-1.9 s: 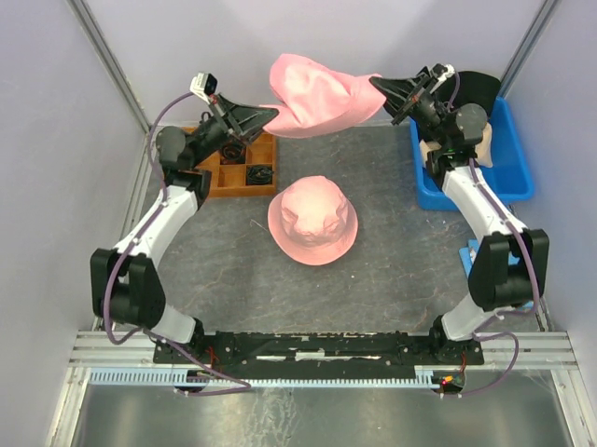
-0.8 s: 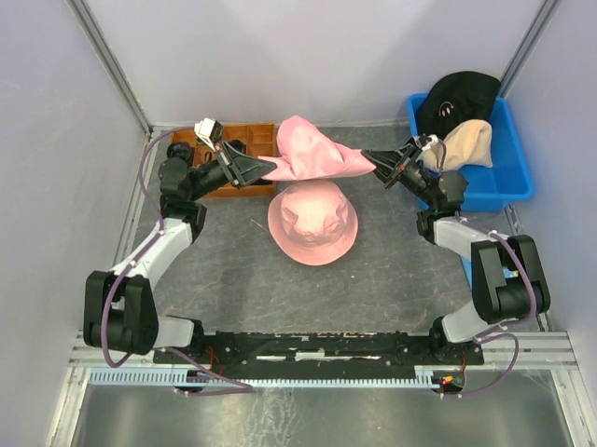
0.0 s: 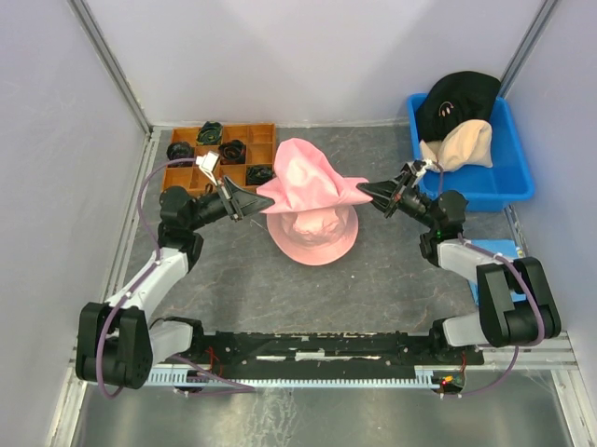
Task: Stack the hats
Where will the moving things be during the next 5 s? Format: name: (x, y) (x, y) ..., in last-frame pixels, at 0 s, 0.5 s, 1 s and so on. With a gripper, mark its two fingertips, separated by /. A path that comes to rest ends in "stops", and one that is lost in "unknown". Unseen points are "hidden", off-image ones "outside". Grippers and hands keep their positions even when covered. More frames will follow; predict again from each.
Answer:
pink bucket hat: (307, 182) (308, 180) (309, 181) (311, 200) (313, 206) (305, 203) stops
robot's left gripper: (272, 199)/(272, 199) (271, 195)/(271, 195) (268, 189)/(268, 189) (268, 224)/(268, 224) (269, 235)/(269, 235) (256, 212)/(260, 207) (261, 210)/(268, 199) (266, 204)/(272, 193) stops
robot's right gripper: (358, 186)/(358, 186) (357, 197)/(357, 197) (360, 192)/(360, 192) (361, 229)/(361, 229) (364, 233)/(364, 233) (381, 198)/(387, 208) (368, 177)/(374, 190) (348, 167)/(353, 180) (342, 162)/(344, 172) (335, 173)/(338, 181) (336, 172)/(336, 172)

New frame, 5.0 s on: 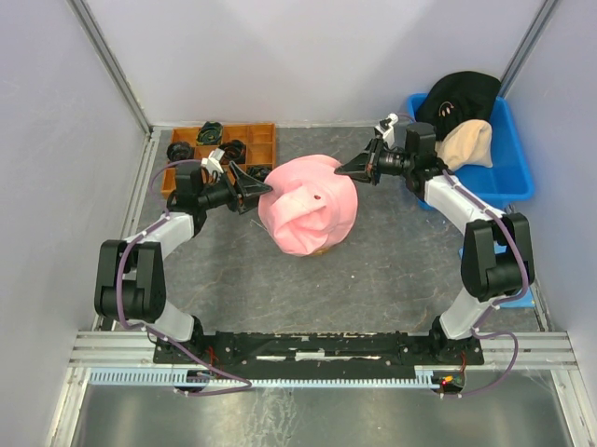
robot's left gripper: (266, 200)/(272, 189) (268, 196)/(271, 190) (269, 193)/(269, 193) (272, 211)/(272, 211) stops
robot's right gripper: (336, 172)/(336, 172) (340, 157)/(340, 157) (344, 170)/(344, 170) (347, 184)/(347, 184) (353, 192)/(359, 199) (374, 187)/(383, 202) (371, 205)/(372, 223) (359, 198)/(361, 216) (353, 200)/(356, 217) (350, 209)/(353, 225) (352, 218)/(352, 218)

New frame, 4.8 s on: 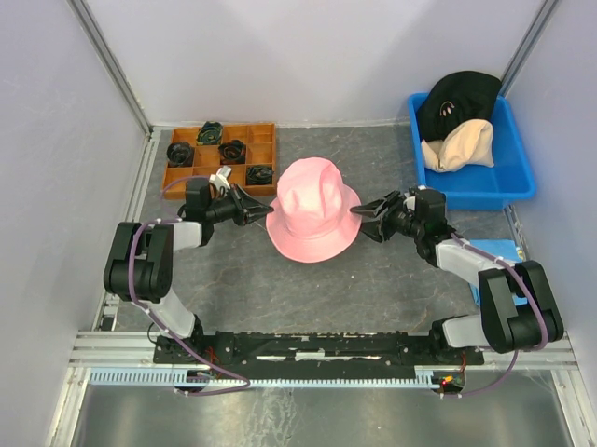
robot's left gripper: (273, 210)/(273, 210) (273, 213)/(273, 213) (274, 218)/(274, 218) (274, 218)/(274, 218) (270, 223)/(276, 214) (254, 208)/(258, 197) (241, 181)/(247, 170) (242, 182)/(248, 171) (245, 186)/(251, 174) (246, 183)/(251, 170) (243, 170)/(248, 159)
robot's right gripper: (351, 210)/(354, 224) (352, 223)/(352, 223) (357, 230)/(357, 230) (359, 229)/(360, 229) (365, 241)/(372, 247) (377, 218)/(385, 224) (425, 125)/(438, 135) (448, 122)/(472, 138) (447, 141)/(471, 155) (455, 155)/(456, 155) (481, 125)/(481, 125)

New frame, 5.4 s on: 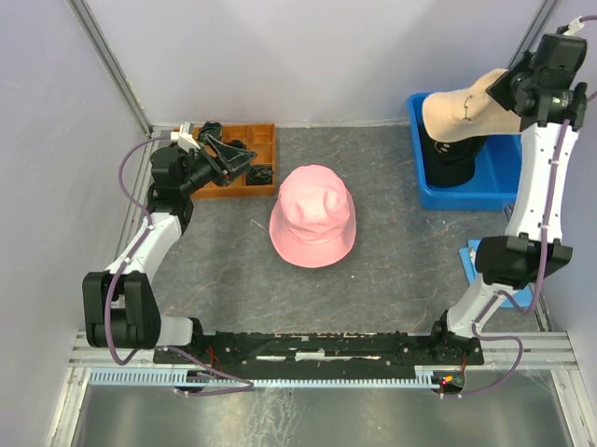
beige bucket hat: (469, 111) (418, 112) (345, 135) (328, 155) (326, 145) (318, 150) (324, 162) (340, 172) (321, 185) (310, 204) (311, 206)
robot's left gripper: (251, 164)/(256, 154) (270, 160)/(275, 149) (280, 153)/(281, 139) (294, 146)/(289, 131) (288, 150)/(280, 132) (299, 148)/(288, 129) (305, 133)/(305, 133) (312, 153)/(312, 153) (288, 161)/(288, 161) (276, 184)/(276, 184) (277, 193)/(277, 193)
robot's right gripper: (489, 89)/(489, 89) (435, 82)/(435, 82) (364, 105)/(364, 105) (343, 124)/(343, 124) (340, 114)/(340, 114) (331, 119)/(331, 119) (339, 138)/(339, 138) (364, 154)/(364, 154) (345, 168)/(345, 168) (324, 181)/(332, 185) (359, 166)/(370, 179)

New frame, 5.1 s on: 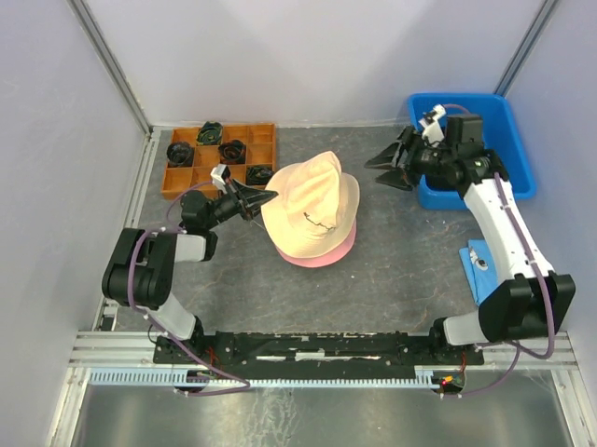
beige bucket hat: (311, 206) (311, 206) (311, 206) (310, 206) (310, 205) (310, 206) (312, 210) (314, 216) (315, 220) stops
robot's left gripper: (277, 193)/(277, 193) (277, 193)/(277, 193) (278, 191)/(278, 191) (278, 191)/(278, 191) (279, 191)/(279, 191) (279, 192)/(279, 192) (280, 203)/(280, 203) (280, 208)/(280, 208) (280, 218)/(280, 218) (280, 222)/(278, 214) (273, 226)/(271, 214)
robot's right gripper: (364, 165)/(374, 179) (371, 186)/(374, 202) (364, 173)/(362, 188) (357, 184)/(356, 198) (351, 193)/(351, 206) (351, 199)/(351, 199) (354, 204)/(354, 204) (359, 215)/(359, 215) (360, 217)/(360, 217) (362, 217)/(363, 220) (367, 220)/(372, 228)

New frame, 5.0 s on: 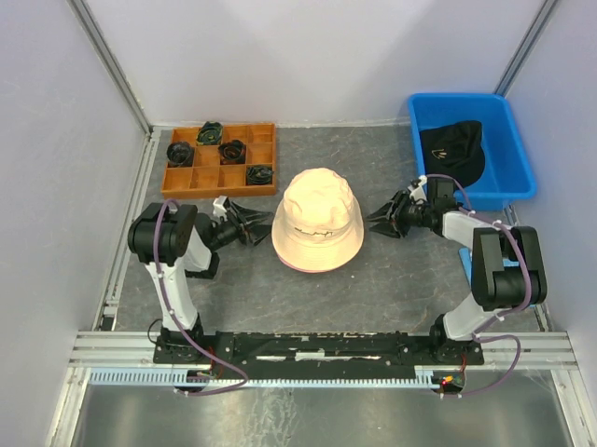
black smiley bucket hat: (452, 154) (463, 147) (479, 152) (454, 169) (453, 177) (453, 177) (453, 177) (453, 177) (453, 170) (455, 143) (458, 116)
blue plastic bin: (470, 151) (476, 148) (475, 148) (469, 165) stops
robot's left gripper: (275, 226)/(273, 214) (255, 209)/(254, 197) (248, 197)/(252, 185) (248, 199)/(252, 187) (245, 203)/(251, 191) (243, 206)/(250, 193) (243, 207)/(250, 194) (242, 204)/(249, 191) (242, 203)/(249, 190) (240, 183)/(247, 171) (273, 163)/(277, 152)
robot's right gripper: (366, 219)/(371, 228) (382, 207)/(390, 216) (388, 191)/(397, 200) (388, 204)/(396, 213) (425, 134)/(443, 143) (440, 136)/(467, 144) (454, 144)/(480, 153) (457, 150)/(473, 156) (468, 155)/(468, 155) (490, 116)/(490, 116) (474, 100)/(474, 100)

